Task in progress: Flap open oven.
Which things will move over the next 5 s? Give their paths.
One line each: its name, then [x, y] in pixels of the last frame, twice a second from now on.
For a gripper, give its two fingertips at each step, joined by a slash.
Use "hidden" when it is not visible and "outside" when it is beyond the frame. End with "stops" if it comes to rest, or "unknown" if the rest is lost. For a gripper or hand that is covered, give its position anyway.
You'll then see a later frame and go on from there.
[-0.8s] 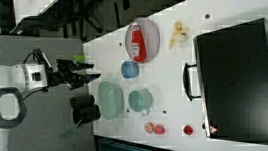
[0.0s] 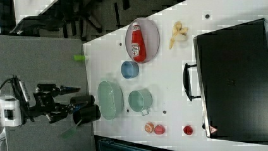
oven door with black handle: [198, 83] [198, 83] [198, 83] [198, 83] [198, 83] [198, 83] [198, 83] [198, 82] [196, 82] [194, 81] [191, 81]
black robot gripper: [80, 89]/[84, 105] [97, 91]/[100, 102] [113, 94]/[116, 99] [138, 92]/[141, 95] [173, 86]/[178, 87] [181, 85]/[186, 85] [189, 84]/[194, 84] [191, 83]/[197, 82] [190, 83]/[196, 82] [187, 84]/[192, 84] [183, 85]/[187, 86]

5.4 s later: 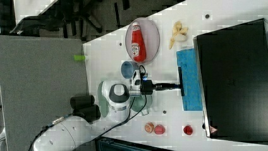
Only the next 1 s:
black robot gripper: [180, 86]/[184, 87] [168, 84]/[171, 84] [157, 81]/[160, 82]

